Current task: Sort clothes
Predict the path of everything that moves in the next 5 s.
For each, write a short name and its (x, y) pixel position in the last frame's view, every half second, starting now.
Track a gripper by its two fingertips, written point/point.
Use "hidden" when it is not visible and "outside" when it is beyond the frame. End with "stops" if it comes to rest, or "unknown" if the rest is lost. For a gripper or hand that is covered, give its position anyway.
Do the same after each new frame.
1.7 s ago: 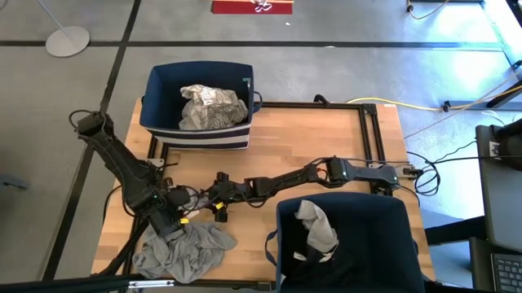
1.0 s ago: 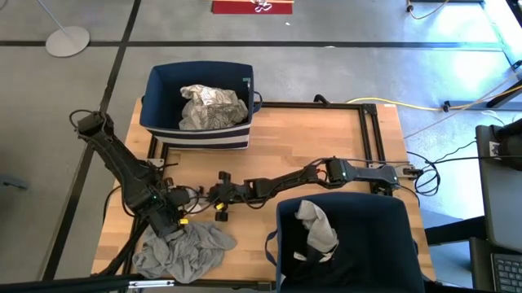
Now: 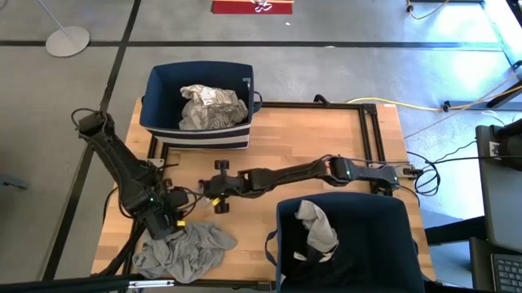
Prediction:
small gray sock with purple trim: (204, 196) (219, 181) (238, 175) (276, 196) (304, 222) (330, 247) hidden hidden hidden hidden (348, 267)
robot's left gripper: (184, 201)/(187, 211) (189, 205)/(191, 215) (191, 203)/(194, 214) (194, 208)/(196, 218) (195, 209)/(197, 220) (201, 211)/(202, 222) (205, 214)/(205, 225) (209, 210)/(209, 222) (185, 229)/(184, 240) (171, 242)/(171, 253) (181, 237)/(183, 248)
robot's right gripper: (207, 185)/(207, 184) (219, 171)/(219, 171) (239, 163)/(239, 162) (280, 182)/(280, 181) (323, 226)/(323, 226) (337, 245)/(337, 244) (344, 249)/(350, 240) (328, 247)/(335, 231) (304, 228)/(309, 210) (292, 216)/(297, 198) (291, 216)/(296, 198)

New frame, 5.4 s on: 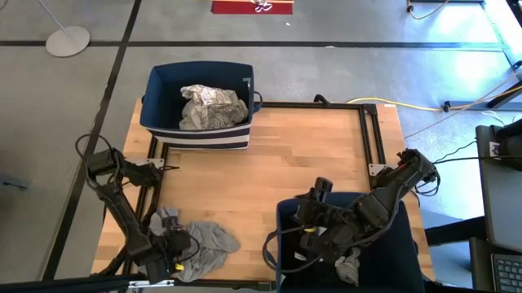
large gray garment: (188, 247) (199, 238) (210, 227) (215, 220) (216, 219) (217, 218) (218, 219) (217, 218) (215, 216) stops
robot's left gripper: (185, 238)/(185, 243) (189, 232)/(190, 233) (198, 221)/(198, 222) (203, 213)/(203, 214) (204, 213)/(204, 215) (205, 213)/(205, 215) (206, 215)/(206, 217) (206, 212)/(206, 214) (201, 202)/(202, 204) (203, 205)/(203, 207) (202, 205)/(203, 210)
robot's right gripper: (290, 217)/(295, 198) (281, 217)/(286, 198) (255, 204)/(262, 185) (233, 210)/(237, 191) (215, 219)/(219, 198) (207, 225)/(212, 203) (206, 225)/(211, 204) (212, 212)/(214, 189) (209, 222)/(207, 201) (194, 221)/(195, 201) (194, 211)/(194, 210)

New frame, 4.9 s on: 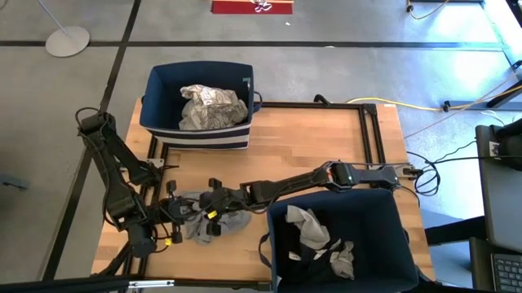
large gray garment: (213, 216) (214, 211) (218, 194) (233, 180) (264, 191) (306, 211) (337, 229) (323, 233) (314, 236) (315, 237) (320, 237)
robot's left gripper: (203, 205)/(203, 209) (196, 206)/(196, 218) (189, 193)/(190, 204) (189, 192)/(190, 203) (190, 191)/(191, 202) stops
robot's right gripper: (194, 212)/(194, 209) (196, 205)/(196, 204) (204, 182)/(205, 180) (224, 161)/(225, 159) (273, 176)/(273, 172) (335, 211)/(335, 207) (347, 209)/(348, 206) (319, 219)/(320, 217) (316, 224)/(316, 223) (320, 233)/(324, 224) (330, 240)/(334, 226)

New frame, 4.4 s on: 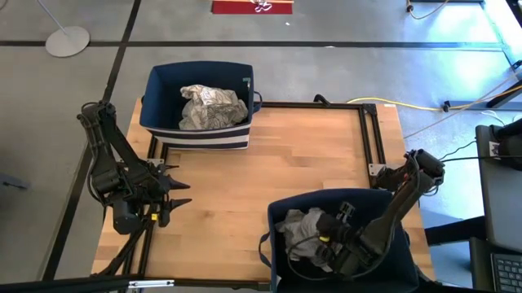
large gray garment: (314, 237) (319, 237) (324, 237) stops
robot's left gripper: (191, 187)/(192, 199) (191, 187)/(192, 199) (192, 186)/(193, 198) (197, 177)/(199, 186) (204, 175)/(204, 176) (205, 170)/(205, 170) (205, 171)/(205, 171) (205, 171)/(205, 171) (205, 171)/(205, 171) (205, 171)/(205, 171) (206, 177)/(206, 178)
robot's right gripper: (318, 229)/(321, 223) (332, 240)/(337, 227) (307, 201)/(311, 189) (275, 173)/(275, 167) (263, 160)/(262, 157) (276, 162)/(276, 159) (295, 154)/(295, 151) (303, 163)/(303, 160) (315, 160)/(315, 158) (325, 160)/(325, 157) (326, 161)/(327, 159)

